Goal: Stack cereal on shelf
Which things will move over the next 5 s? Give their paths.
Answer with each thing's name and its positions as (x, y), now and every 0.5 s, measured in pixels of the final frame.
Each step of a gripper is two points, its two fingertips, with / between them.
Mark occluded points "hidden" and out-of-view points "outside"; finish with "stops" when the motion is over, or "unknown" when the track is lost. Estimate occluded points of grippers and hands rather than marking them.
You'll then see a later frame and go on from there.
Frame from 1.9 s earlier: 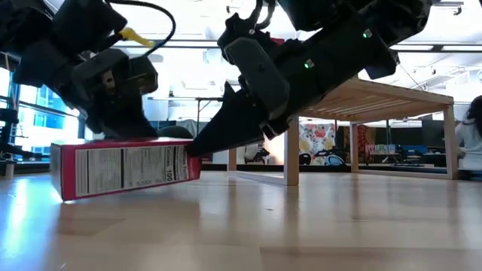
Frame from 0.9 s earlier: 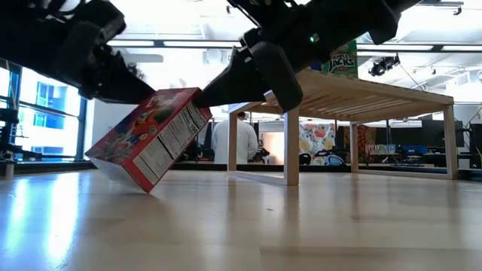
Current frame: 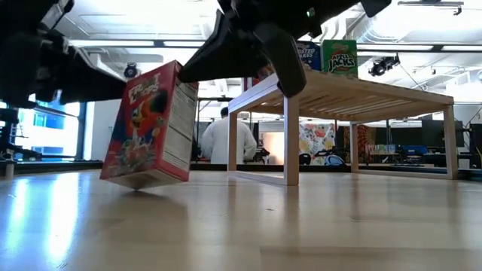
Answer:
red Froot Loops cereal box: (151, 126) (146, 127) (150, 125) (149, 127) (150, 127) (149, 126) (157, 119) (205, 83) (252, 48) (281, 32) (281, 44)
robot's left gripper: (137, 92)/(137, 92) (128, 93)/(128, 93) (114, 86)/(114, 86) (115, 88)/(115, 88) (114, 88)/(114, 88) (111, 92)/(111, 92) (74, 63)/(74, 63) (116, 69)/(116, 69) (126, 76)/(126, 76) stops
robot's right gripper: (181, 93)/(181, 93) (190, 101)/(189, 100) (200, 100)/(196, 89) (173, 20)/(187, 39) (154, 78)/(174, 96) (157, 96)/(169, 108) (158, 94)/(165, 104) (173, 37)/(172, 49) outside/(250, 3) (289, 18)/(284, 23) (283, 38)/(280, 43)

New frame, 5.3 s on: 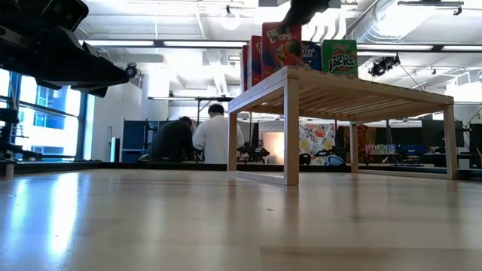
red Froot Loops cereal box: (282, 51) (278, 53) (275, 54) stops
robot's left gripper: (126, 77)/(126, 77) (126, 77)/(126, 77) (127, 78)/(127, 78) (146, 86)/(146, 86) (153, 71)/(153, 70) (169, 60)/(169, 60) (165, 58)/(165, 58) (158, 58)/(158, 58) (147, 51)/(147, 51) (139, 49)/(139, 49) (138, 46)/(138, 46)
robot's right gripper: (280, 38)/(277, 43) (278, 8)/(277, 12) (308, 65)/(309, 64) (293, 71)/(293, 71) (306, 57)/(306, 57) (365, 31)/(365, 31) (377, 50)/(377, 50) (380, 54)/(380, 54) (371, 61)/(371, 61) (370, 66)/(370, 66) (370, 73)/(370, 73)

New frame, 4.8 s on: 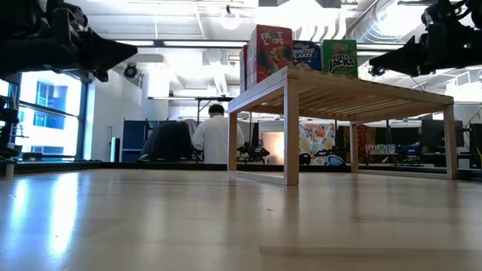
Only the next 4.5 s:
robot's left gripper: (138, 50)/(138, 50) (140, 59)/(140, 59) (140, 69)/(140, 69) (137, 61)/(137, 61) (137, 69)/(137, 69) stops
robot's right gripper: (369, 72)/(369, 72) (371, 78)/(371, 78) (373, 92)/(373, 92) (374, 96)/(374, 96) stops

